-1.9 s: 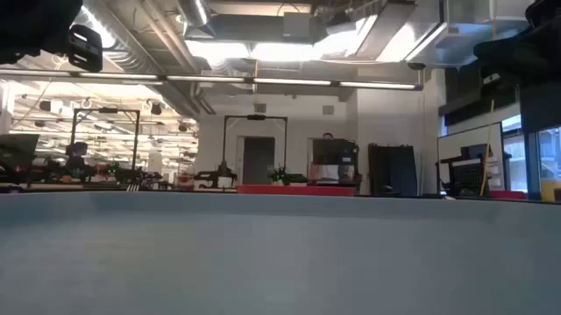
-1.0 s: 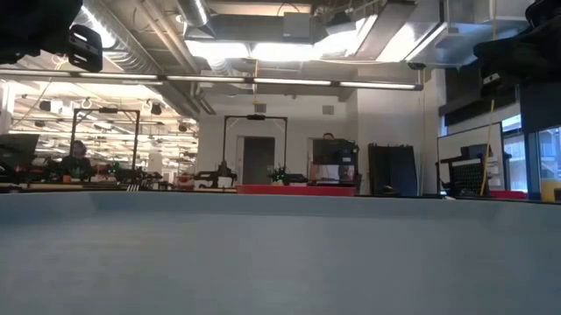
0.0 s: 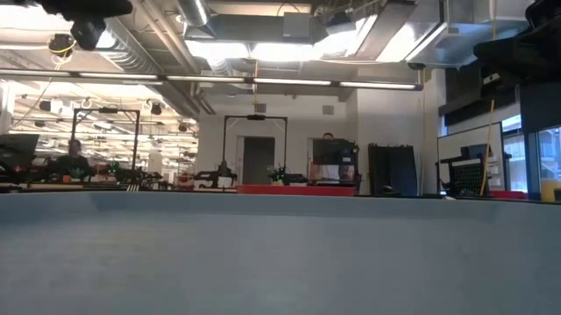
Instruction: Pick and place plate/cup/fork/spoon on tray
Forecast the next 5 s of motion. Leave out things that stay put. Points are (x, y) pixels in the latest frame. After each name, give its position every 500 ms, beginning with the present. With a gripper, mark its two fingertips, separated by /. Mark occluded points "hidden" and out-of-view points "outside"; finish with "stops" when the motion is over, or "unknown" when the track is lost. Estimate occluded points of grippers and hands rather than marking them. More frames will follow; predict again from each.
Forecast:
robot's left gripper: (131, 6)/(131, 6) outside outside outside outside (222, 52)/(225, 47) (250, 92)/(250, 90) (270, 142)/(267, 143) (279, 167)/(277, 170) (276, 172)/(275, 175) (274, 183)/(272, 186)
robot's right gripper: (477, 50)/(475, 51) (477, 50)/(475, 51) (477, 50)/(475, 51) (477, 50)/(475, 51) (477, 50)/(475, 51) (459, 67)/(458, 68) (433, 64)/(433, 64) (423, 61)/(423, 61) (423, 69)/(423, 69) stops

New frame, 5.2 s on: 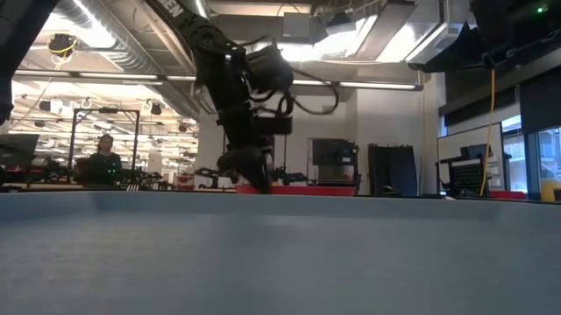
red plate: (296, 193) (295, 192) (289, 177) (297, 127) (326, 115) (338, 155) (323, 169) (325, 161) (326, 154) (327, 154) (323, 150)
robot's left gripper: (269, 189)/(268, 192) (274, 200)/(274, 202) (282, 175)/(282, 175) (266, 95)/(265, 95) (275, 118)/(275, 118) (223, 194)/(222, 194) (209, 202)/(193, 206) (242, 187)/(224, 187) (227, 189)/(215, 189) (238, 185)/(220, 180) (252, 175)/(232, 168)

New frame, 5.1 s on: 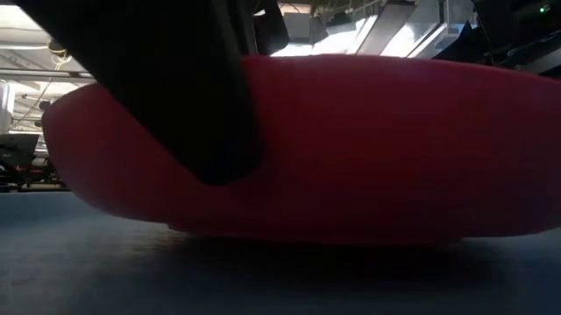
red plate: (323, 150) (326, 197) (328, 216) stops
robot's left gripper: (251, 174)/(235, 169) (275, 178)/(263, 169) (296, 124)/(283, 103) (272, 5)/outside (211, 37)/(210, 36) (216, 54)/(217, 54) (216, 57)/(216, 58) stops
robot's right gripper: (423, 69)/(423, 69) (423, 69)/(423, 69) (423, 69)/(423, 69) (438, 61)/(437, 62) (438, 44)/(437, 45) (534, 55)/(531, 56) outside outside outside outside outside

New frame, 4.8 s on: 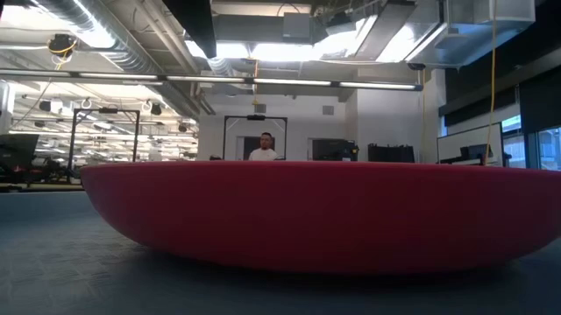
translucent pink cup: hidden hidden hidden hidden hidden hidden hidden hidden hidden (479, 114) (478, 158)
robot's left gripper: (213, 57)/(212, 58) (213, 57)/(212, 58) (215, 57)/(215, 57) (215, 57)/(215, 57) (215, 57)/(215, 57) (215, 57)/(215, 57) (215, 57)/(215, 57) (213, 58)/(213, 58) (214, 57)/(214, 57) (204, 52)/(201, 52) (203, 52)/(201, 52)
robot's right gripper: outside outside outside outside outside outside outside outside (559, 84)/(559, 84) (455, 112)/(455, 112) (451, 150)/(451, 151)

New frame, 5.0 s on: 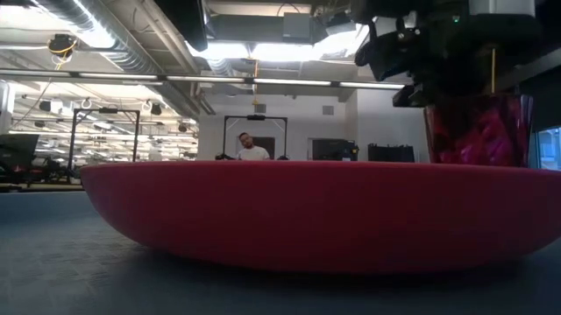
translucent pink cup: (478, 158) (476, 159) (483, 158) (490, 158) stops
robot's left gripper: (203, 52)/(201, 52) (203, 52)/(201, 52) (203, 52)/(201, 52) (206, 52)/(204, 52) (189, 47)/(192, 48) (192, 40)/(197, 41) (188, 72)/(194, 74) (152, 103)/(159, 104) (164, 117)/(170, 118) (177, 116)/(183, 117) (179, 116)/(184, 117)
robot's right gripper: (451, 150)/(451, 151) (444, 154)/(436, 156) (447, 127)/(437, 132) (455, 89)/(442, 95) (431, 35)/(424, 37) (430, 51)/(436, 50) (432, 60)/(438, 59) (431, 59)/(436, 57) (446, 105)/(456, 101) (441, 158)/(450, 155) (457, 186)/(467, 184)

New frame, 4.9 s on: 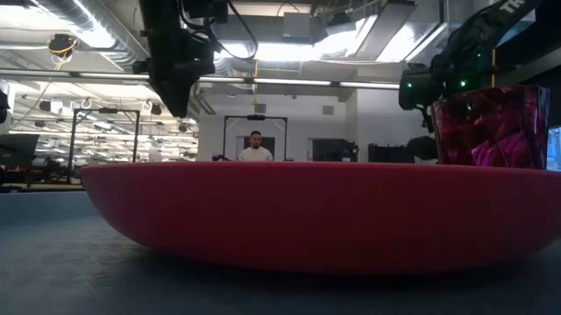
robot's left gripper: (179, 116)/(184, 117) (180, 116)/(185, 117) (185, 115)/(190, 116) (187, 115)/(192, 116) (189, 112)/(193, 113) (190, 111)/(193, 112) (188, 111)/(192, 112) (186, 111)/(189, 112) (186, 109)/(188, 110) (186, 109)/(188, 110) (195, 108)/(197, 109)
robot's right gripper: (456, 182)/(467, 180) (469, 198)/(480, 196) (471, 206)/(482, 204) (470, 212)/(479, 211) (466, 210)/(466, 209) (414, 188)/(414, 188) (351, 179)/(351, 179) (321, 206)/(321, 206) (316, 208)/(322, 207) (315, 192)/(323, 192) (332, 122)/(337, 119)

